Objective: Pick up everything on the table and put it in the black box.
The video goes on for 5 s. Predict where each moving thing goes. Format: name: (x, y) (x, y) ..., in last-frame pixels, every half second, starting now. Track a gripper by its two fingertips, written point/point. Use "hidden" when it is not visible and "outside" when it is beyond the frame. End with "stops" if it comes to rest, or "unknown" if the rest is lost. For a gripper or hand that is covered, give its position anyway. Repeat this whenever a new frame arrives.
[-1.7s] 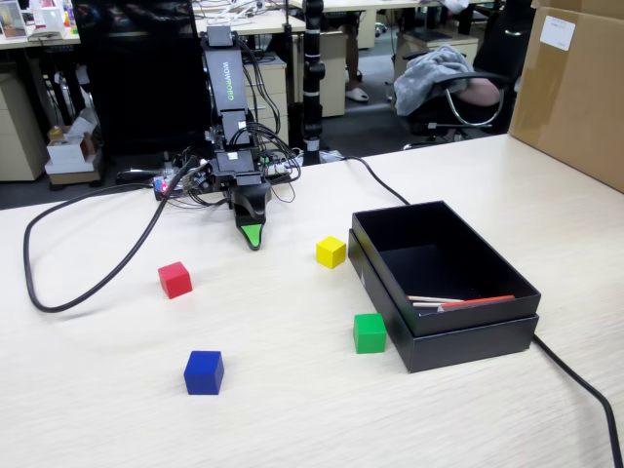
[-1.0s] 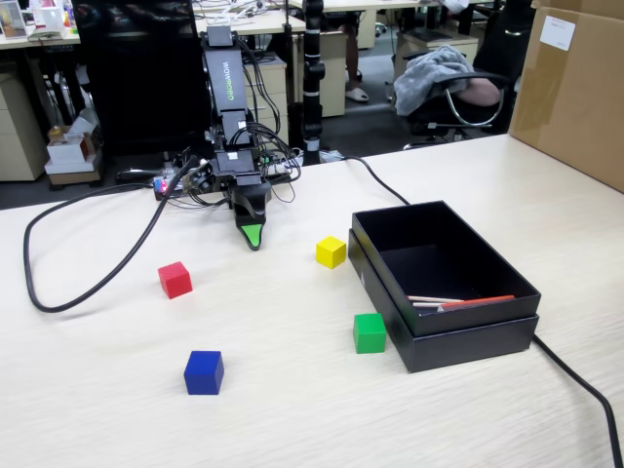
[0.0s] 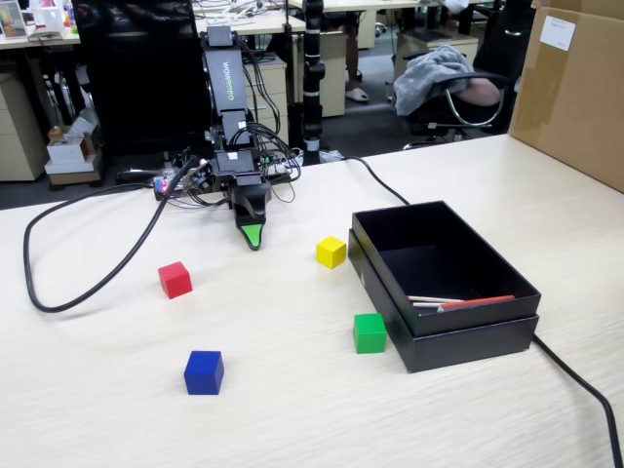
red cube: (175, 280) (175, 280) (175, 280) (175, 280) (175, 280) (175, 280) (175, 280) (175, 281) (224, 242) (335, 167) (363, 209)
black robot gripper: (254, 248)/(256, 250) (255, 248)/(257, 250) (255, 248)/(257, 250) (250, 246)/(252, 241) (227, 233)/(223, 230) (191, 230)/(181, 243) (177, 262)/(171, 283) (178, 277)/(171, 306) (223, 240)/(225, 260) (324, 168)/(345, 177) (352, 196)/(376, 204)

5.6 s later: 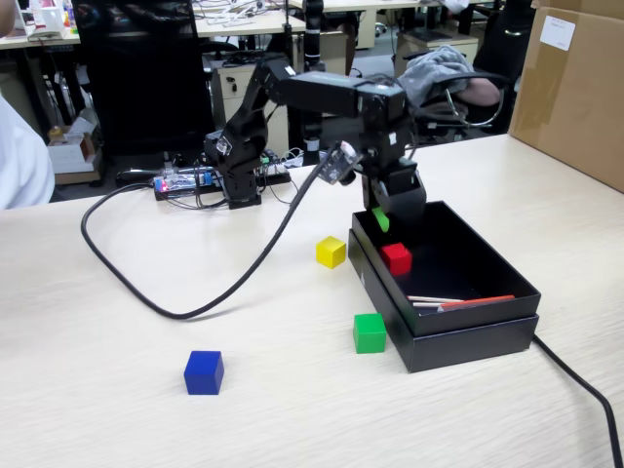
blue cube: (204, 372) (204, 372) (204, 372) (204, 372) (208, 353) (251, 277) (404, 197) (410, 220) (417, 243) (421, 257) (421, 257)
black robot gripper: (385, 231)/(412, 237) (329, 270)/(340, 283) (273, 308)/(267, 330) (216, 347)/(195, 376) (212, 351)/(207, 373) (251, 277)/(257, 296) (397, 193)/(420, 208) (390, 197)/(415, 205) (383, 201)/(410, 202) (359, 223)/(384, 224) (355, 281)/(376, 294)

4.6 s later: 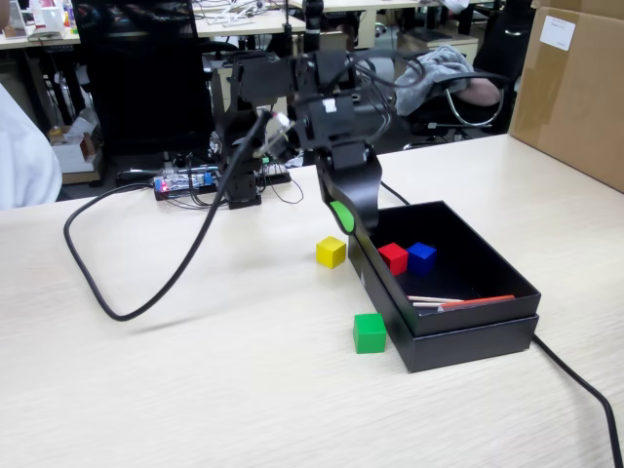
green cube: (370, 333) (370, 333) (370, 331) (362, 291) (393, 223) (416, 199) (415, 218) (414, 236) stops
black robot gripper: (349, 233)/(372, 235) (357, 293)/(377, 309) (358, 319)/(373, 340) (354, 287)/(365, 306) (383, 222)/(401, 238) (390, 186)/(415, 197) (368, 185)/(395, 189) (345, 183)/(375, 180) (312, 209)/(340, 225) (314, 229)/(342, 253) (313, 238)/(338, 268)

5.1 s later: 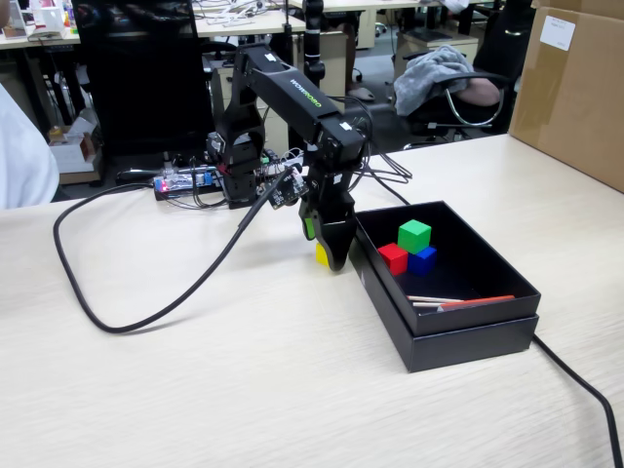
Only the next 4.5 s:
yellow cube: (331, 252) (329, 251) (329, 225) (360, 214) (378, 220) (382, 235) (383, 241) stops
black robot gripper: (312, 240)/(336, 270) (315, 244)/(331, 269) (316, 226)/(326, 242) (344, 217)/(359, 231) (362, 219)/(382, 235) (368, 228)/(393, 246) (337, 226)/(357, 238) (280, 216)/(289, 217) (258, 236)/(263, 229) (258, 242)/(260, 241)

